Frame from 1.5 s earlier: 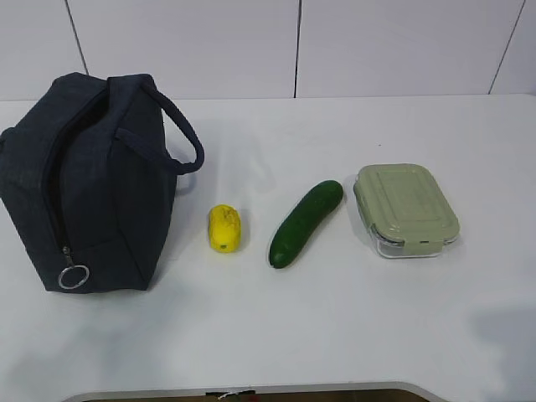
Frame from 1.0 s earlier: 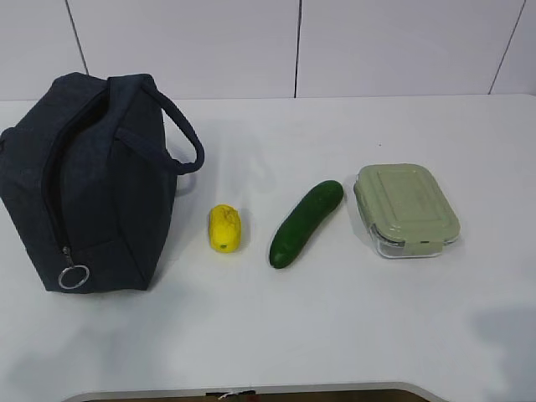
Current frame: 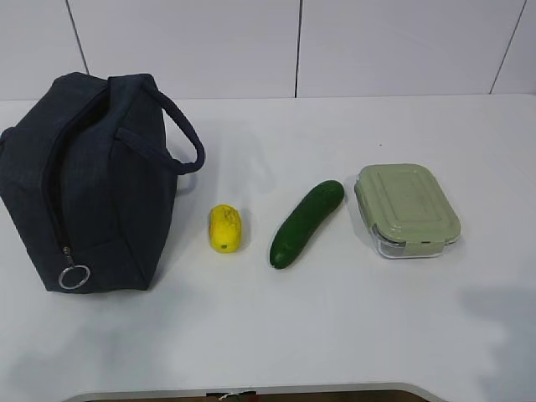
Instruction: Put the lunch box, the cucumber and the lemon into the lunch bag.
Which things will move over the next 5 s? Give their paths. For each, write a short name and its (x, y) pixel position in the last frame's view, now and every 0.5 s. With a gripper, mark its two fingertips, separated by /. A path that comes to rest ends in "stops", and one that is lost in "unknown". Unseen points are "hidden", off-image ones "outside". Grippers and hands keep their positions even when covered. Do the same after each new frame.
robot's right gripper: outside outside outside outside outside (534, 192)/outside (462, 175)/(494, 178) (490, 151)/(510, 158) (496, 158)/(519, 164) (480, 162)/(509, 173) (454, 162)/(482, 173)

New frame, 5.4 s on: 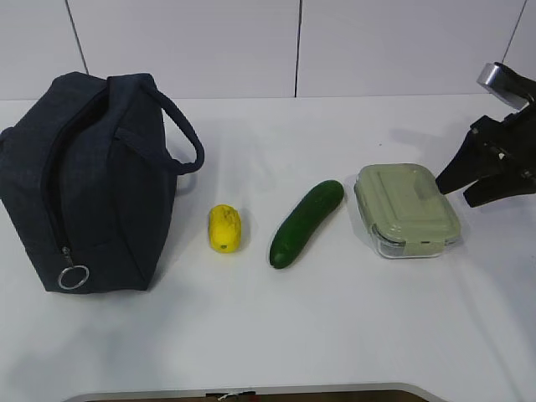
robot's right gripper: (443, 189)/(468, 200) (432, 186)/(455, 197) (429, 193)/(452, 203) (423, 188)/(445, 198) (420, 188)/(441, 199) (421, 190)/(440, 199) (419, 190)/(444, 201) (418, 187)/(441, 199) (416, 191)/(439, 203) (412, 193)/(435, 206) (410, 196)/(432, 209)

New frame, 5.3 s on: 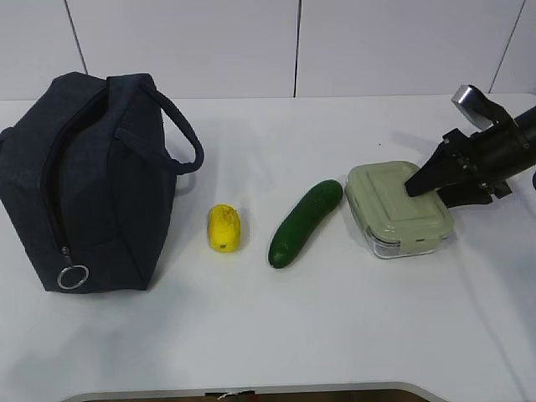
green-lidded glass lunch box: (399, 209) (398, 209) (395, 209) (394, 208) (394, 208) (397, 205) (400, 203) (399, 194) (395, 182) (382, 164) (351, 143)
robot's right gripper: (411, 195)/(428, 207) (410, 195)/(427, 206) (410, 194)/(425, 205) (410, 193)/(424, 204) (410, 193)/(424, 204) (412, 190)/(427, 201) (415, 185)/(431, 197) (414, 184)/(430, 196) (407, 183)/(423, 195) (405, 145)/(421, 159) (361, 130)/(377, 145)

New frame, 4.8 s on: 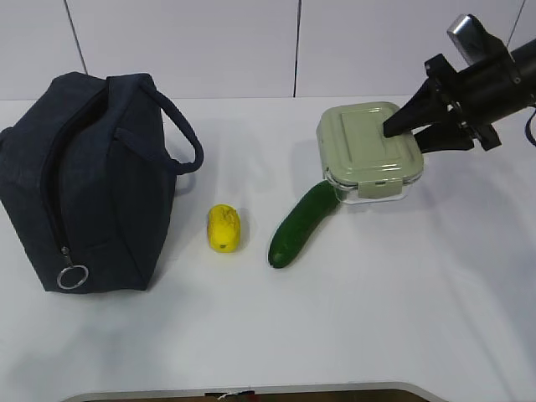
navy lunch bag: (90, 183) (90, 183) (90, 183) (90, 183) (90, 183) (94, 170) (98, 151) (118, 144) (122, 142) stops
green-lidded glass lunch box: (369, 152) (331, 135) (287, 116) (242, 97) (223, 96) (214, 91) (211, 83) (203, 67) (202, 65) (206, 74) (212, 63)
robot's left gripper: outside outside outside outside outside/(1, 98) (32, 151)/(55, 146) (68, 99)/(70, 99) (82, 87)/(83, 86) (87, 82)/(89, 80) stops
robot's right gripper: (384, 135)/(400, 149) (347, 117)/(363, 133) (315, 86)/(330, 107) (267, 76)/(283, 101) (247, 81)/(263, 106) (243, 73)/(260, 100) (241, 65)/(256, 92) (234, 42)/(248, 72) (234, 42)/(248, 72) (235, 52)/(250, 79) (240, 45)/(255, 70)

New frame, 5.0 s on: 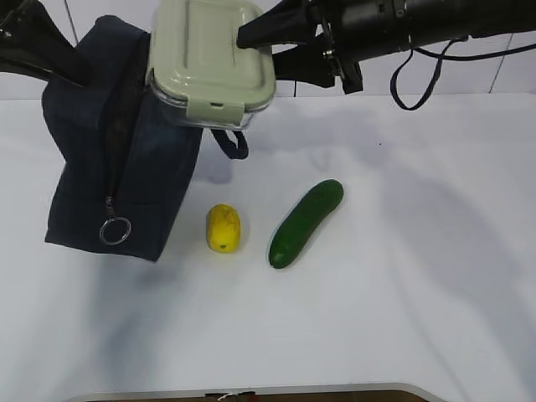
navy lunch bag: (121, 140) (126, 137) (130, 134) (135, 134) (134, 147) (124, 167) (120, 173) (121, 173) (125, 172) stops
green-lidded glass lunch box: (212, 63) (201, 80) (191, 97) (179, 112) (162, 126) (152, 145) (148, 152) (148, 152) (147, 162) (148, 167) (149, 169)
robot's left gripper: (88, 80)/(90, 79) (94, 73)/(96, 71) (109, 51)/(111, 50) (130, 59)/(132, 57) (129, 78)/(130, 77) (141, 117)/(142, 116) (147, 128)/(148, 127) (147, 127)/(149, 127) stops
robot's right gripper: (240, 45)/(255, 70) (228, 29)/(239, 60) (238, 72)/(254, 93) (196, 97)/(214, 117) (171, 113)/(189, 133) (163, 134)/(182, 151) (167, 142)/(185, 159) (167, 141)/(187, 159) (159, 132)/(183, 155) (158, 147)/(183, 163) (182, 137)/(210, 144)

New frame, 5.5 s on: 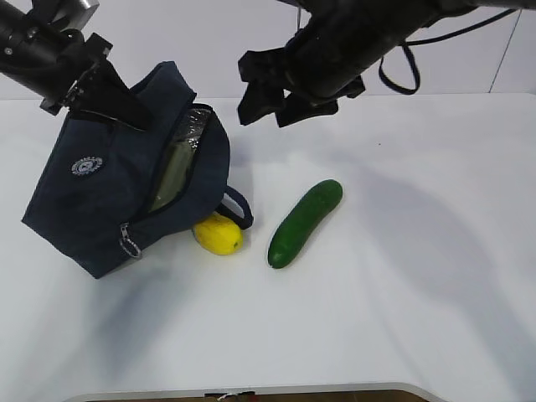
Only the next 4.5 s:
green cucumber: (305, 223) (305, 223) (305, 223) (305, 223) (305, 223) (309, 230) (316, 229) (280, 182) (230, 149) (195, 146)
robot's left gripper: (150, 126)/(151, 125) (150, 126)/(151, 126) (150, 126)/(151, 126) (150, 127)/(151, 126) (150, 127)/(151, 126) (150, 127)/(151, 126) (150, 127)/(151, 126) (150, 127)/(151, 126) (150, 126)/(152, 125) (161, 111)/(162, 110)
robot's right gripper: (240, 122)/(272, 123) (303, 150)/(340, 150) (306, 167)/(343, 172) (300, 193)/(334, 200) (297, 196)/(330, 206) (299, 215)/(332, 225) (306, 221)/(330, 226) (277, 174)/(301, 177) (216, 137)/(240, 144) (177, 130)/(198, 140)

